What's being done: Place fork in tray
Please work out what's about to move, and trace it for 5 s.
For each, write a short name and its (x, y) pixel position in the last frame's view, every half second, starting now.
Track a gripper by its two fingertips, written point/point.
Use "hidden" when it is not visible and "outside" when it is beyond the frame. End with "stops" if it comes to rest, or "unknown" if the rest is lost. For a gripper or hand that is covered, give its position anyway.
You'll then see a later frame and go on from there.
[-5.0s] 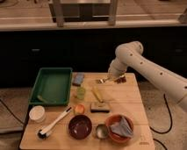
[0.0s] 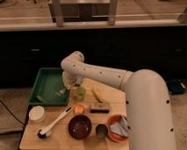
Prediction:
silver fork: (67, 89) (66, 88) (65, 88) (64, 87) (64, 87) (63, 86) (62, 86) (61, 85) (61, 85) (60, 84) (59, 84)
robot's right gripper: (68, 89)/(67, 88) (64, 89)/(63, 88) (62, 88)/(61, 87) (61, 87)/(60, 87) (61, 87)/(60, 86) (60, 86)/(60, 86) stops

